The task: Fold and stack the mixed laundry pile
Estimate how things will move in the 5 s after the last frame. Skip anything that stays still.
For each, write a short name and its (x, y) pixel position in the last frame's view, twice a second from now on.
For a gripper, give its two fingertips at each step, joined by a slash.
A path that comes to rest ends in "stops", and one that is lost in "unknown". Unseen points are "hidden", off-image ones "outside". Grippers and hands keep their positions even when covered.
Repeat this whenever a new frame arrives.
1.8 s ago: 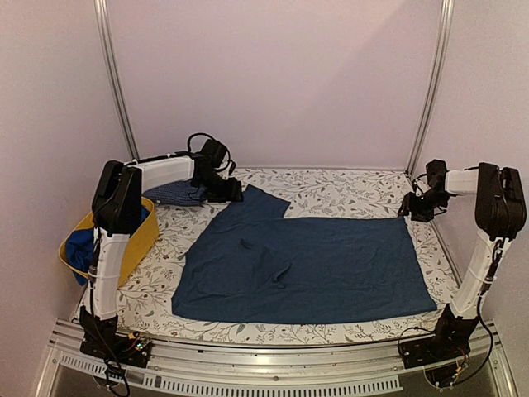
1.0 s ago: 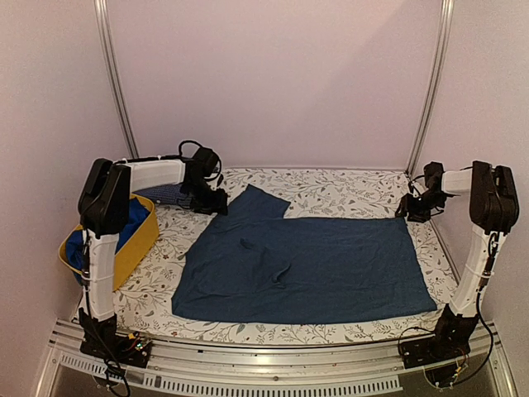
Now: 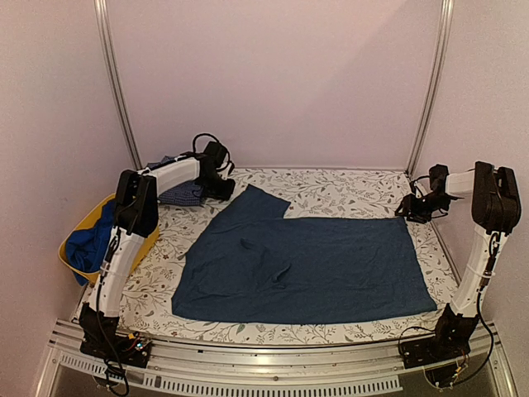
dark blue T-shirt: (300, 266) (300, 266) (300, 266) (296, 262) (295, 261) stops
robot's right gripper: (396, 213)/(407, 218) (396, 213)/(407, 218) (400, 213)/(410, 219) (399, 212)/(410, 219) (397, 213)/(408, 218) (390, 211)/(399, 213) (390, 213)/(395, 214) (393, 215)/(393, 215) (393, 215)/(393, 215) (395, 215)/(395, 215) (397, 211)/(398, 212)

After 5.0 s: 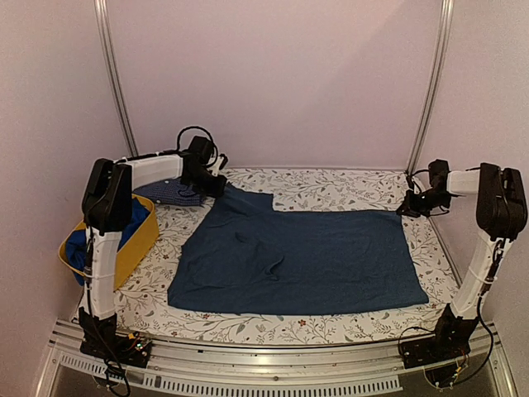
dark blue T-shirt: (293, 258) (293, 263) (294, 269) (295, 274) stops
robot's left gripper: (222, 194)/(222, 194) (219, 207)/(219, 207) (206, 222)/(206, 222) (206, 246)/(206, 246) (206, 244)/(206, 244) (205, 239)/(205, 239) (204, 237)/(204, 237) (205, 252)/(205, 252) (205, 254)/(205, 254) (203, 246)/(215, 251) (261, 223)/(270, 227)
robot's right gripper: (397, 211)/(398, 212) (400, 219)/(400, 219) (407, 226)/(407, 226) (408, 246)/(408, 246) (409, 242)/(409, 242) (411, 232)/(411, 233) (413, 233)/(413, 233) (412, 240)/(413, 240) (414, 239)/(414, 239) (414, 227)/(427, 234) (382, 220)/(392, 224)

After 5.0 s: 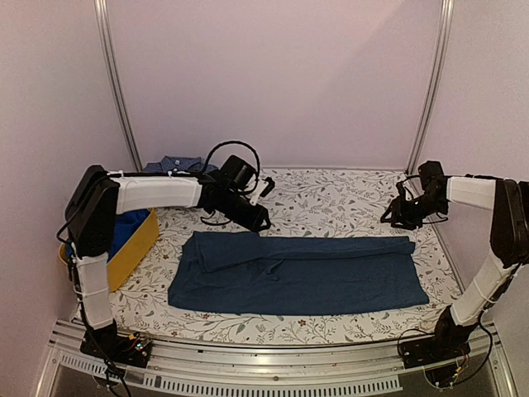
robot's left gripper: (261, 223)/(270, 227) (277, 258)/(283, 265) (226, 223)/(238, 226) (196, 238)/(206, 236) (197, 239)/(207, 236) (197, 240)/(206, 238) (198, 243)/(207, 241) (200, 243)/(209, 241) (205, 241)/(206, 241) (202, 234)/(202, 234) (207, 260)/(207, 260)
robot's right gripper: (382, 220)/(392, 224) (378, 250)/(387, 254) (371, 225)/(379, 230) (286, 211)/(294, 214) (256, 237)/(264, 241) (254, 237)/(259, 240) (253, 241)/(259, 244) (253, 240)/(258, 243) (254, 240)/(254, 240) (260, 247)/(260, 247) (261, 276)/(262, 276)

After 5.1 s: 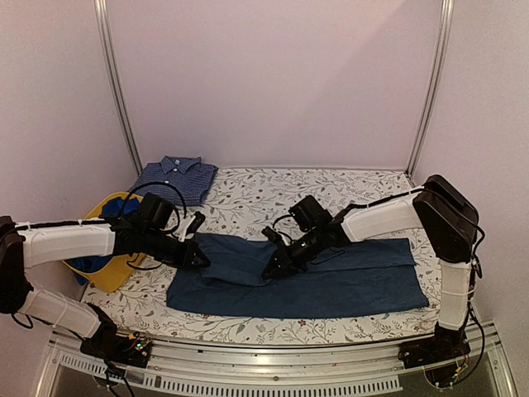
dark blue T-shirt: (296, 278) (296, 278) (296, 278) (297, 277) (308, 271) (312, 268) (314, 265) (310, 260) (292, 243) (285, 255) (283, 266)
robot's left gripper: (209, 265)/(210, 265) (211, 287)/(211, 287) (205, 276)/(217, 278) (217, 256)/(230, 257) (227, 260)/(240, 260) (252, 197)/(263, 197) (243, 225)/(256, 226) (251, 207)/(258, 207) (219, 178)/(231, 177) (217, 212)/(229, 212) (231, 223)/(243, 224)
robot's right gripper: (264, 278)/(264, 278) (267, 283)/(268, 283) (269, 283)/(279, 284) (310, 251)/(322, 253) (329, 265)/(340, 268) (337, 248)/(349, 252) (346, 265)/(358, 268) (335, 266)/(347, 271) (342, 262)/(352, 264) (328, 292)/(336, 292) (313, 303)/(323, 303)

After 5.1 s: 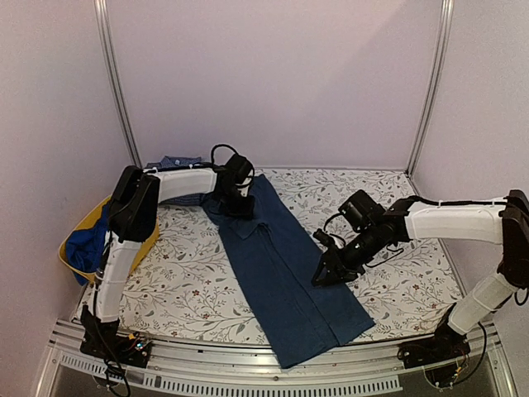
dark blue T-shirt: (283, 269) (282, 267) (282, 264) (282, 262) (282, 262) (282, 257) (283, 247) stops
robot's left gripper: (242, 217)/(252, 219) (273, 201)/(290, 207) (239, 161)/(260, 165) (235, 206)/(252, 209) (251, 215)/(262, 217) (255, 212)/(262, 213) (243, 195)/(258, 195) (206, 146)/(233, 142) (206, 273)/(226, 269) (221, 317)/(233, 315) (234, 321)/(241, 320)
robot's right gripper: (313, 284)/(323, 285) (320, 283)/(329, 284) (296, 311)/(303, 311) (283, 291)/(291, 292) (296, 214)/(304, 215) (305, 214)/(311, 216) (302, 201)/(310, 204) (320, 135)/(340, 144) (334, 266)/(349, 277) (330, 315)/(342, 321) (323, 319)/(329, 322)

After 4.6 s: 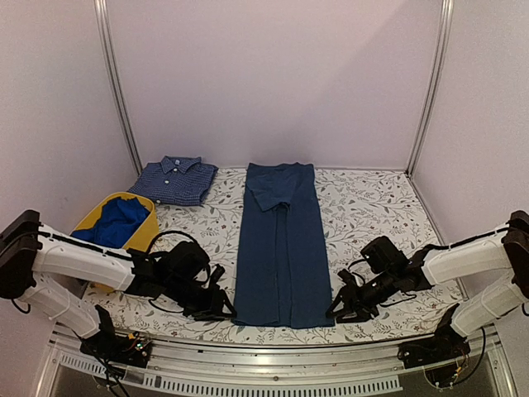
dark blue T-shirt: (283, 247) (282, 242) (282, 236) (282, 228) (282, 217) stops
robot's left gripper: (225, 319)/(237, 316) (241, 325)/(241, 325) (254, 307)/(254, 307) (259, 246)/(260, 246) (258, 208)/(258, 208) (250, 211)/(255, 208) (229, 200)/(240, 195) (262, 212)/(268, 209) (251, 210)/(259, 206) (262, 261)/(269, 256) (236, 252)/(242, 247)
robot's right gripper: (327, 316)/(337, 321) (324, 326)/(325, 327) (314, 302)/(314, 302) (315, 248)/(316, 248) (312, 204)/(313, 205) (308, 207)/(313, 211) (316, 193)/(324, 203) (292, 224)/(299, 232) (292, 231)/(298, 240) (299, 252)/(304, 261) (322, 236)/(328, 244)

